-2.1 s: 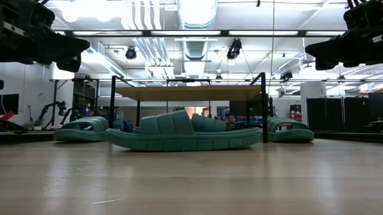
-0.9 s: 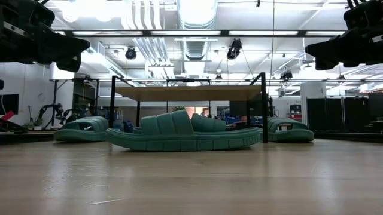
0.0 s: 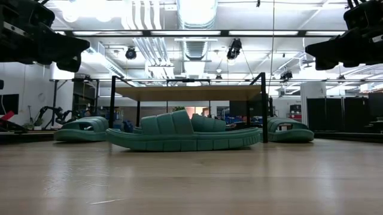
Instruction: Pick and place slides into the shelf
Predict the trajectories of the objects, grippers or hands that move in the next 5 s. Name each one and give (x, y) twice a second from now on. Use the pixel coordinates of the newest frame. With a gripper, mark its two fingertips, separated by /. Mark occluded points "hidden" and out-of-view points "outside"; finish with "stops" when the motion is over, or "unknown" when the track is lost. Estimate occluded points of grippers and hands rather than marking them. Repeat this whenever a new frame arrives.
robot's left gripper: (88, 52)/(88, 52) (88, 52)/(88, 52) (92, 45)/(92, 45) (93, 10)/(93, 10) outside outside (127, 25)/(125, 23) (124, 27)/(122, 26) stops
robot's right gripper: (306, 49)/(306, 49) (305, 43)/(305, 43) (305, 29)/(305, 29) (311, 1)/(311, 1) outside outside (266, 7)/(263, 10) (281, 54)/(280, 53) (294, 84)/(293, 79) (294, 94)/(291, 89) (294, 100)/(290, 93)

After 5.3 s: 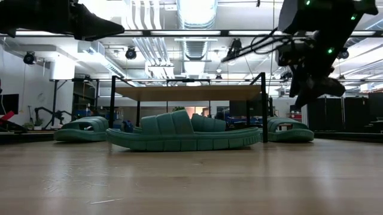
green slide sandal: (287, 130) (287, 130) (287, 130) (286, 130) (287, 131) (291, 131) (288, 120) (285, 105) (283, 89) (271, 66) (249, 49)
robot's right gripper: (295, 108)/(290, 98) (297, 123)/(292, 111) (293, 128)/(289, 115) (292, 133)/(290, 120) (293, 130)/(292, 123) (301, 128)/(301, 128) (295, 115)/(295, 114) (292, 94)/(292, 94) (292, 83)/(292, 83) (281, 60)/(281, 59) (259, 43)/(259, 42)

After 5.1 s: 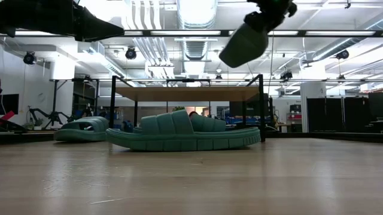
green slide sandal: (244, 46) (230, 58) (228, 64) (230, 66) (232, 70) (234, 73) (236, 76) stops
robot's right gripper: (255, 41)/(255, 41) (236, 50)/(236, 50) (236, 58)/(236, 58) (240, 54)/(240, 53) (240, 67)/(240, 67) (242, 65)/(242, 65) (243, 70)/(244, 69) (241, 75)/(245, 68) (242, 60)/(245, 55) (245, 52)/(245, 48) (253, 51)/(251, 44)

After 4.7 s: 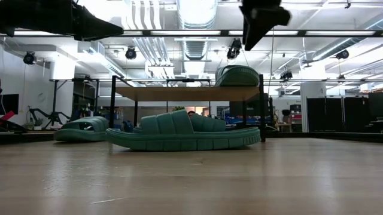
green slide sandal: (237, 77) (237, 77) (237, 77) (237, 77) (237, 77) (237, 75) (239, 70) (241, 67) (242, 68) (242, 72) (242, 75)
robot's right gripper: (247, 49)/(245, 44) (256, 61)/(254, 52) (252, 72)/(252, 62) (244, 75)/(243, 65) (244, 80)/(244, 72) (243, 75)/(243, 74) (237, 59)/(237, 58) (245, 55)/(245, 54) (248, 61)/(249, 59) (248, 67)/(250, 62) (248, 70)/(250, 64)

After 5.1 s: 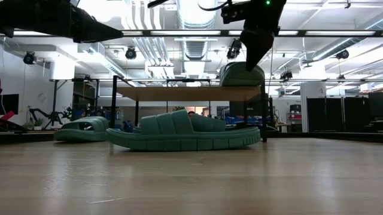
green slide sandal: (183, 133) (183, 133) (183, 133) (183, 133) (183, 133) (183, 133) (183, 133) (184, 133) (186, 133) (186, 131) (181, 125)
robot's left gripper: (123, 35)/(122, 34) (123, 35)/(121, 34) (123, 35)/(122, 34) (124, 33)/(122, 32) (135, 36)/(134, 36) (140, 74)/(132, 80) (141, 100)/(131, 109) (154, 121)/(145, 131) (166, 123)/(158, 133) (163, 126)/(162, 127) (160, 95)/(160, 95)
robot's right gripper: (248, 70)/(250, 64) (250, 69)/(251, 64) outside outside (257, 6)/(252, 7) outside outside/(250, 0) outside/(250, 0) (255, 2)/(250, 4) (255, 3)/(250, 4) outside

